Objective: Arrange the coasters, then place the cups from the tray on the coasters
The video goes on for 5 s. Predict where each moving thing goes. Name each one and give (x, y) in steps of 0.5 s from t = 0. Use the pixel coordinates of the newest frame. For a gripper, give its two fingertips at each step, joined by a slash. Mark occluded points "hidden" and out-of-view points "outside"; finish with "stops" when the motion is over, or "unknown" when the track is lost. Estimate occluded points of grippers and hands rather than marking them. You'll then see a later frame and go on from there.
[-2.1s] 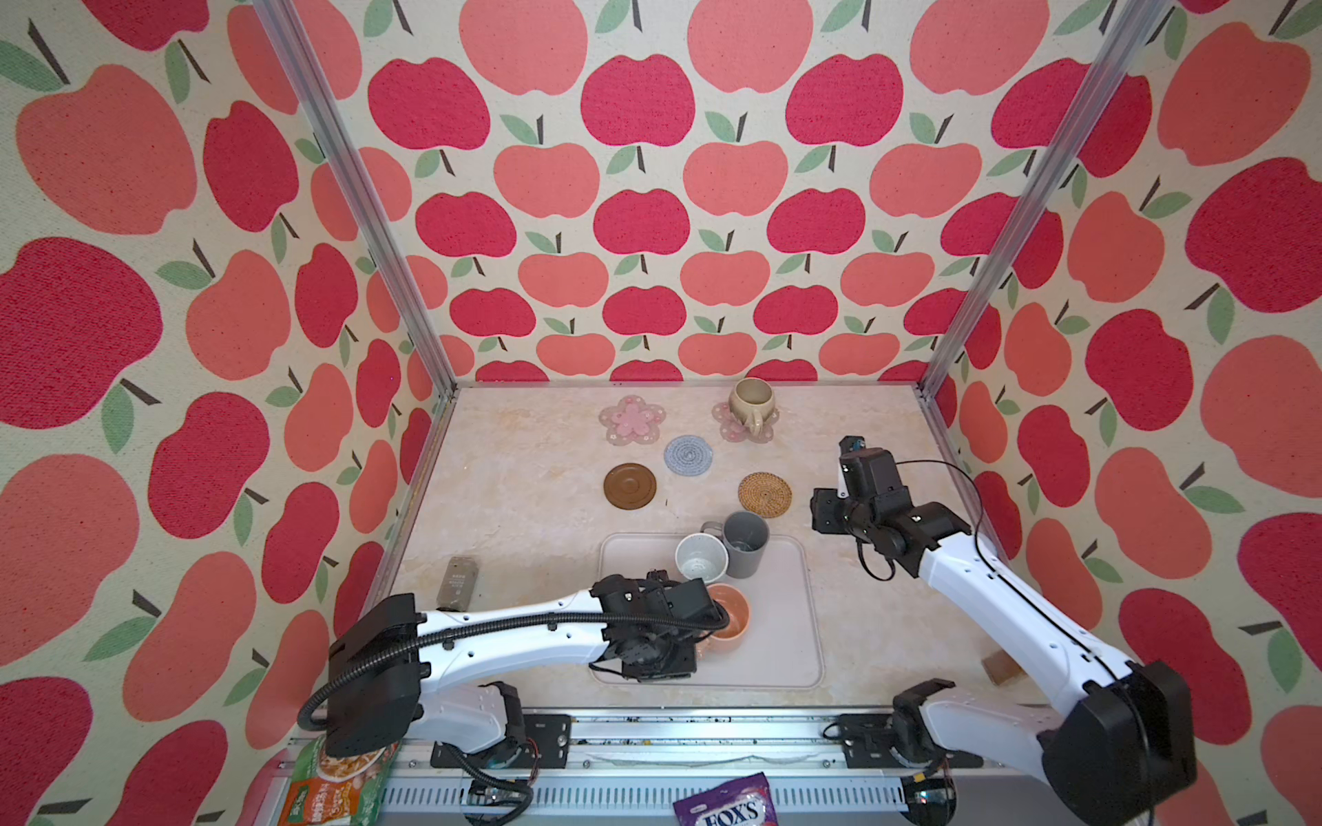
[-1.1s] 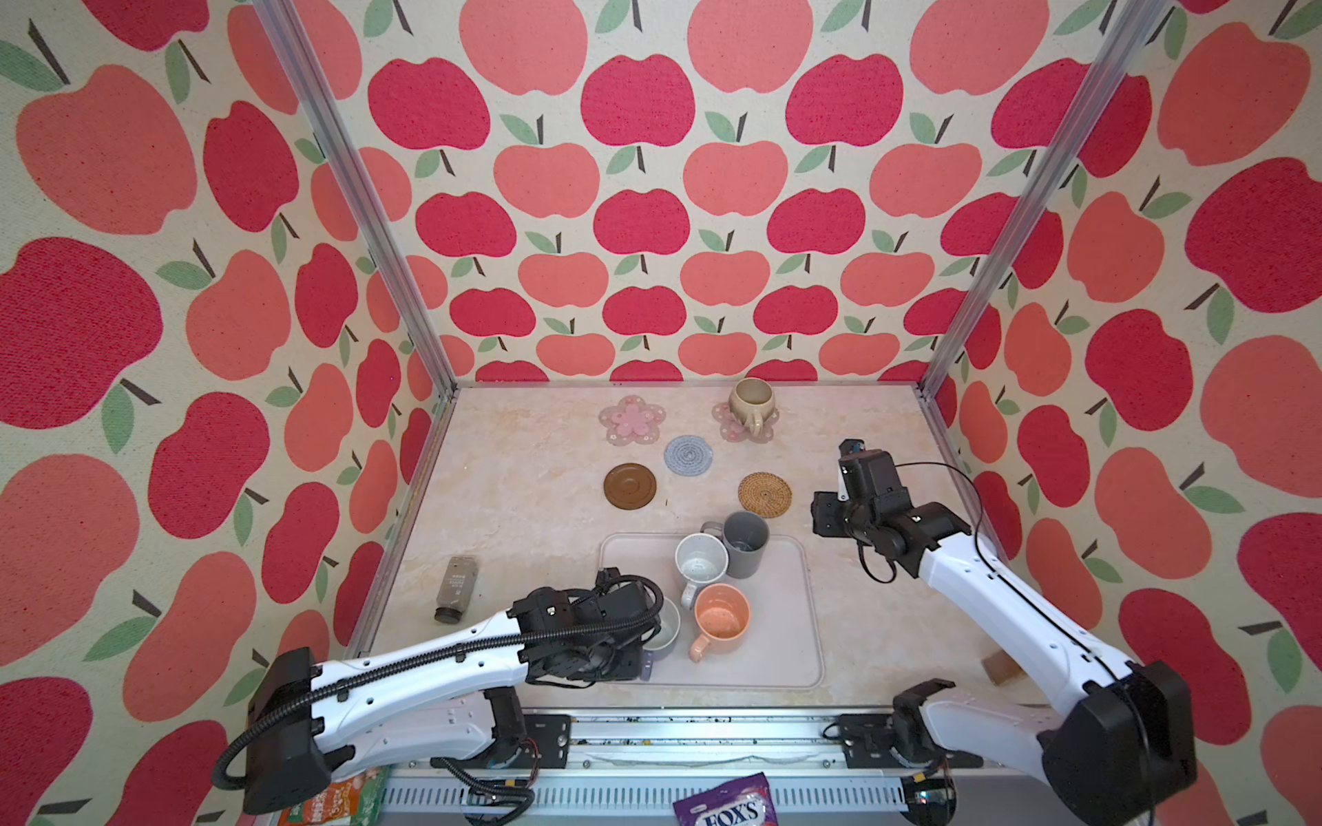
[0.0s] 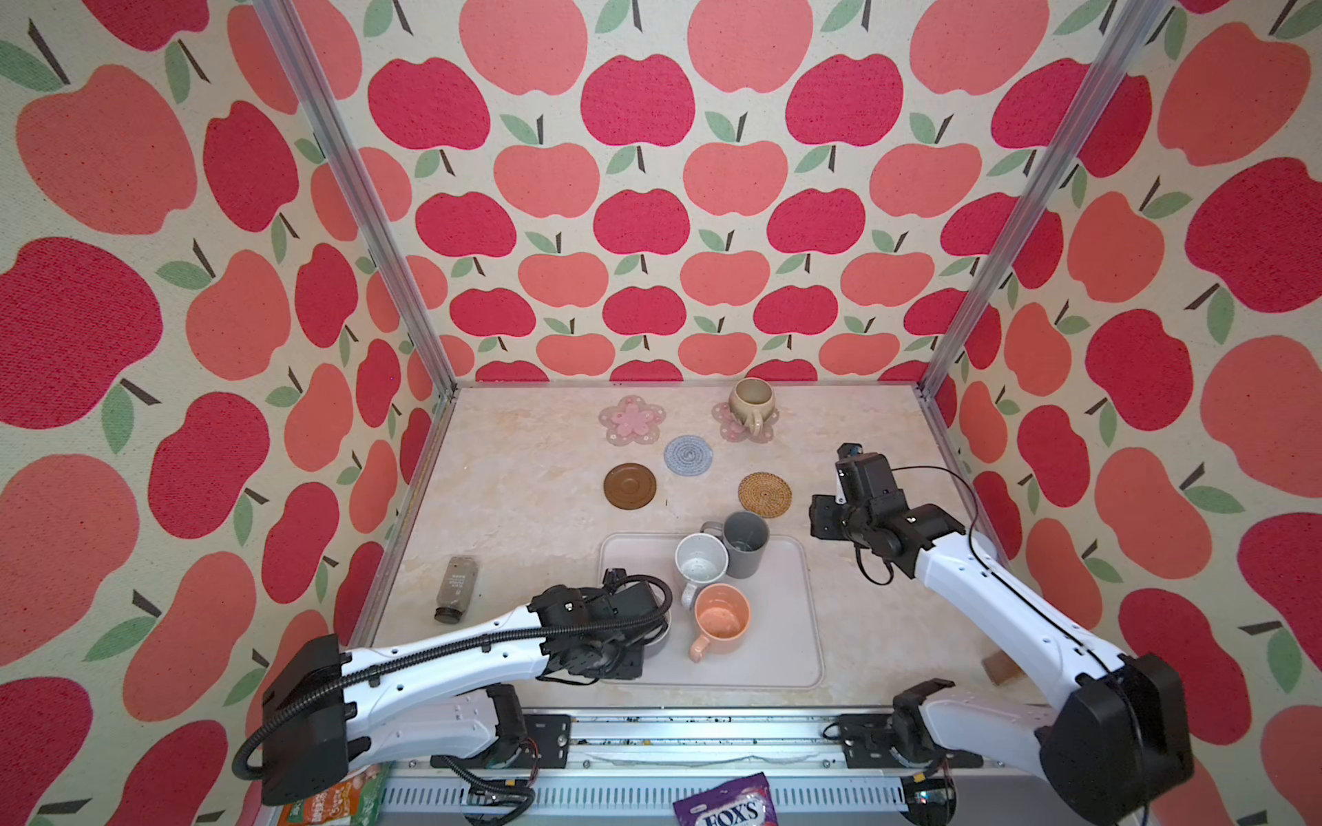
left gripper: (638, 659)/(628, 655) (630, 650)/(622, 646) (638, 646)/(630, 642) (635, 643)/(627, 639) (634, 642)/(626, 638) (636, 641)/(628, 636) (643, 634)/(635, 629) (649, 622)/(640, 618) (654, 609)/(645, 605) (653, 597)/(645, 593) (638, 541)/(630, 538)
right gripper: (814, 514)/(814, 533) (814, 514)/(814, 533) (814, 514)/(814, 533) (814, 514)/(814, 533) (815, 516)/(815, 534) (819, 518)/(819, 536) (832, 525)/(832, 544) (839, 535)/(839, 553) (845, 545)/(845, 563) stops

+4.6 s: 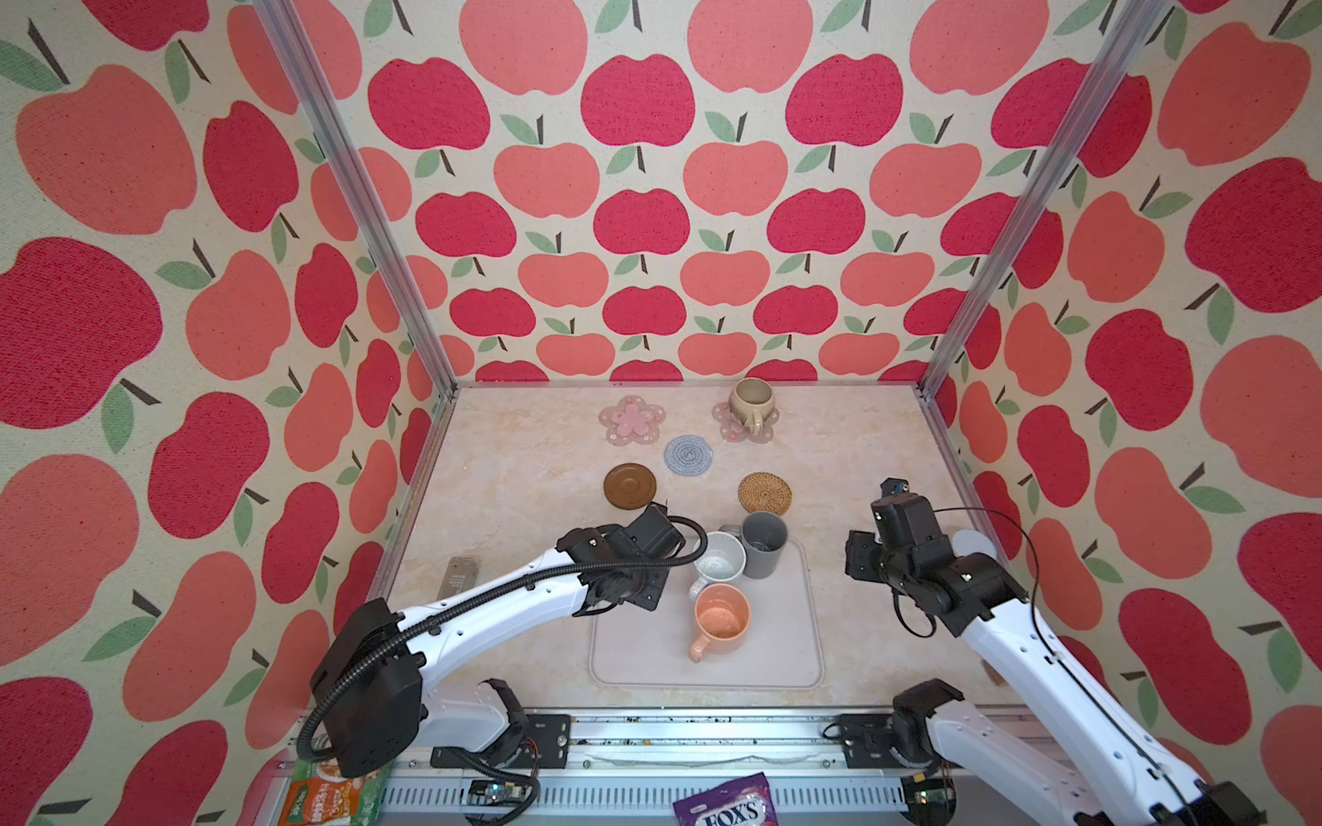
left gripper: (651, 595)/(642, 591) (635, 527)/(627, 524) (630, 470)/(621, 468) (628, 443)/(620, 441) (628, 424)/(620, 422) (620, 413)/(612, 411) (614, 408)/(606, 406) (616, 410)/(608, 408) (628, 418)/(620, 415) (635, 422)/(626, 420) (636, 425)/(627, 423)
right gripper: (849, 551)/(849, 570) (846, 546)/(846, 564) (842, 539)/(842, 557) (841, 528)/(841, 546) (838, 511)/(838, 529) (831, 488)/(831, 506) (825, 481)/(825, 500) (821, 481)/(821, 500) (818, 483)/(818, 501) stops

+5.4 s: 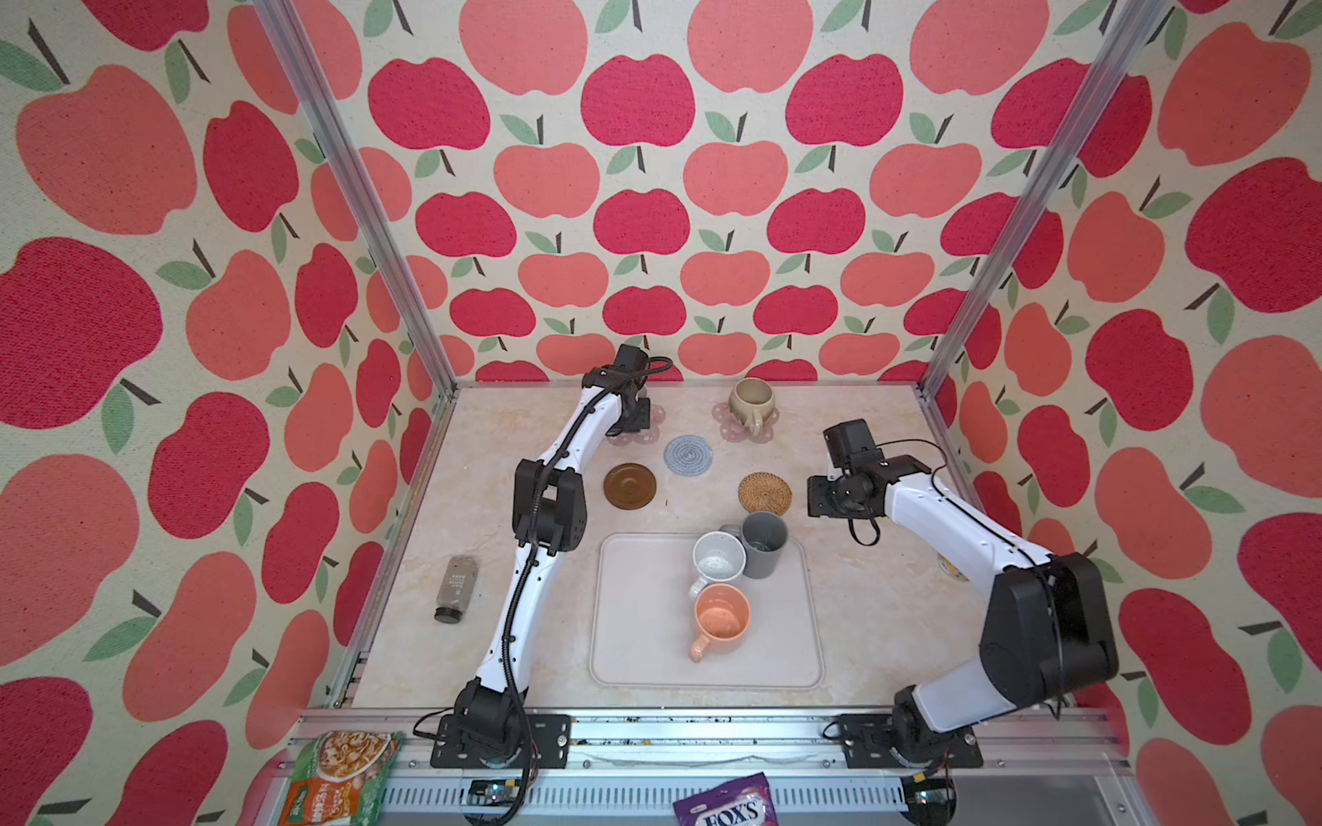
left gripper: (636, 427)/(628, 425) (635, 427)/(626, 425) (637, 426)/(623, 424) (637, 423)/(620, 421) (629, 421)/(612, 419) (620, 451)/(603, 449) (641, 474)/(624, 472) (666, 498)/(649, 495) (698, 513)/(683, 513) (717, 522)/(704, 524) (726, 525)/(713, 527)
right gripper: (812, 494)/(812, 512) (812, 494)/(812, 512) (813, 494)/(813, 512) (820, 493)/(820, 511) (828, 501)/(828, 520) (828, 516)/(828, 534) (824, 523)/(824, 541) stops

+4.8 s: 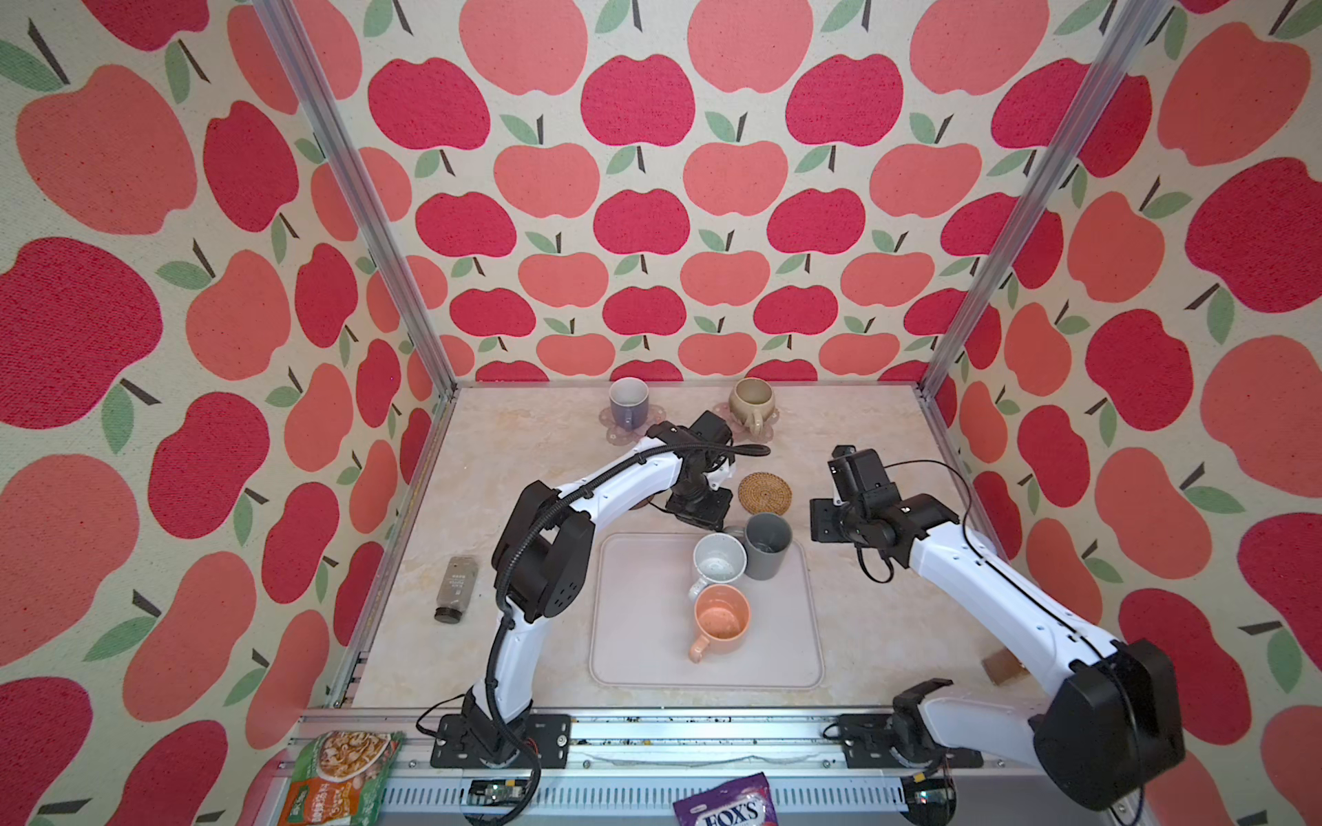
left gripper: (721, 525)/(708, 527) (733, 525)/(721, 527) (740, 520)/(727, 525) (743, 518)/(730, 525) (744, 518)/(729, 527) (751, 524)/(737, 535) (756, 526)/(743, 537) (759, 526)/(749, 535) (756, 527)/(750, 533) (754, 523)/(748, 529) (756, 516)/(744, 524)
right gripper: (814, 518)/(814, 537) (814, 527)/(814, 545) (813, 534)/(813, 552) (813, 539)/(813, 557) (817, 537)/(817, 555) (822, 538)/(822, 556) (827, 542)/(827, 561) stops

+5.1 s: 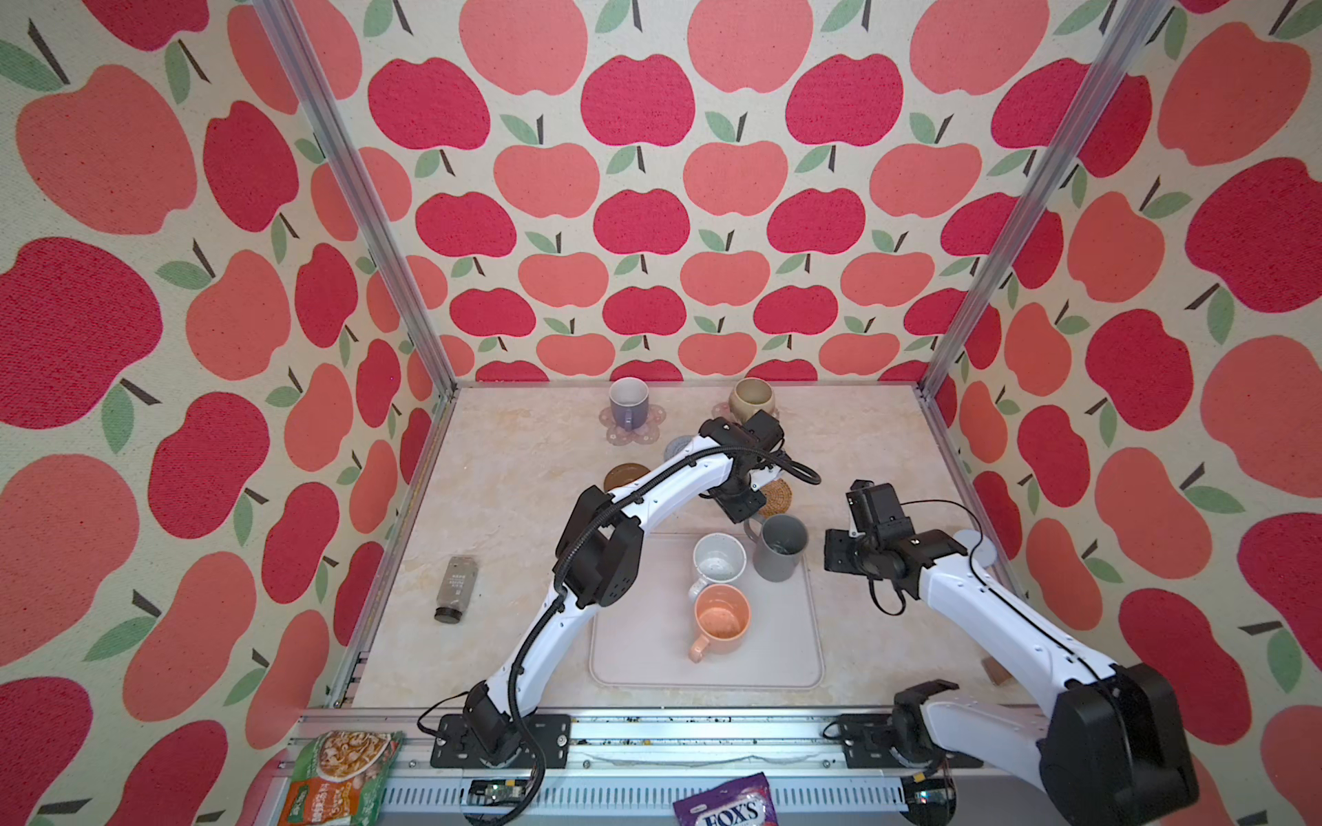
left gripper: (756, 514)/(744, 522) (756, 514)/(742, 524) (751, 506)/(735, 516) (740, 496)/(723, 508) (734, 487)/(718, 499) stops

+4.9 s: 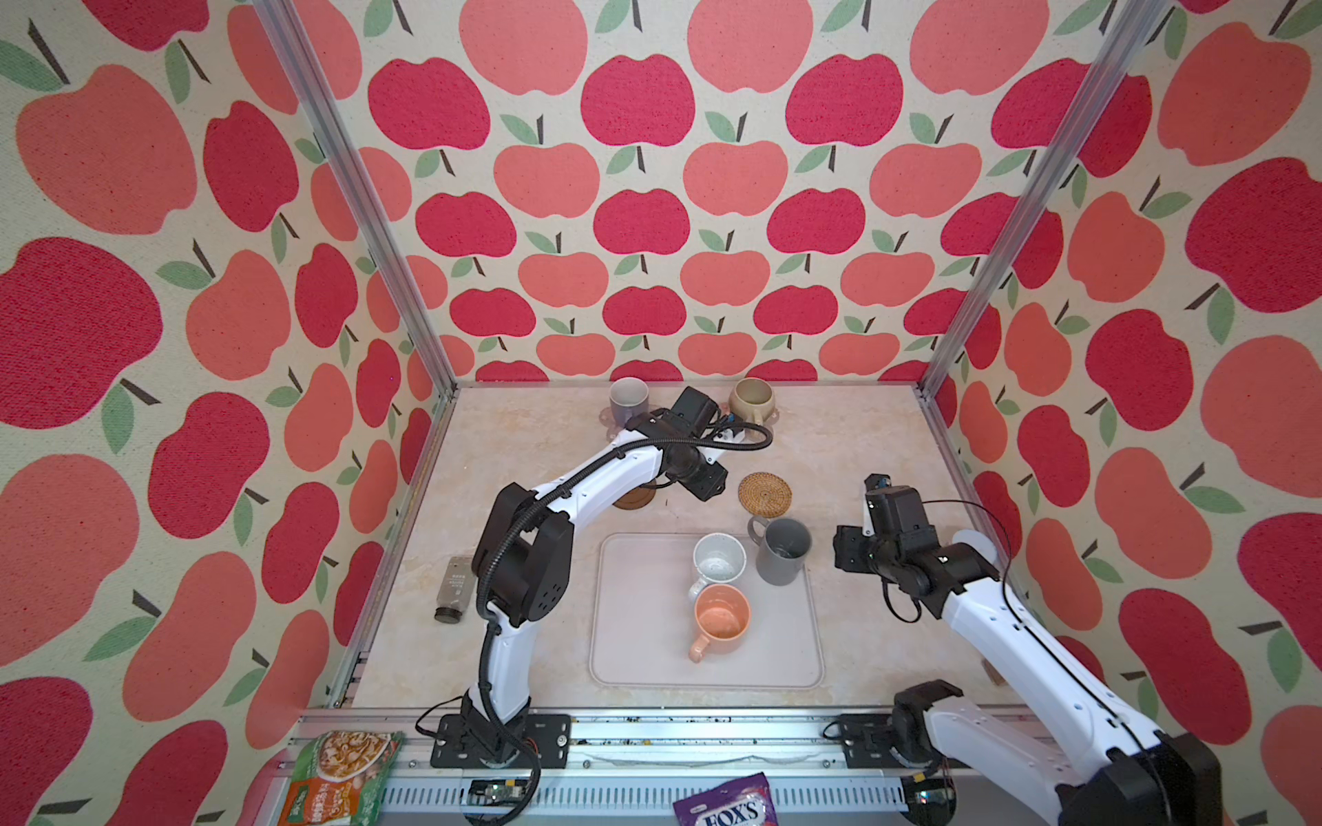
left gripper: (723, 487)/(706, 500) (735, 500)/(718, 513) (747, 514)/(730, 526) (754, 518)/(739, 528) (747, 507)/(732, 518) (709, 484)/(694, 494) (690, 482)/(675, 492) (680, 488)/(665, 498) (673, 492)/(659, 503) (678, 500)/(664, 510) (686, 510)/(671, 520)
right gripper: (839, 543)/(839, 562) (838, 543)/(838, 562) (837, 543)/(837, 562) (837, 542)/(837, 561) (837, 541)/(837, 560) (838, 535)/(838, 554) (811, 527)/(816, 541) (777, 519)/(788, 528) (758, 516)/(770, 521) (767, 517)/(775, 521) (777, 516)/(785, 518)

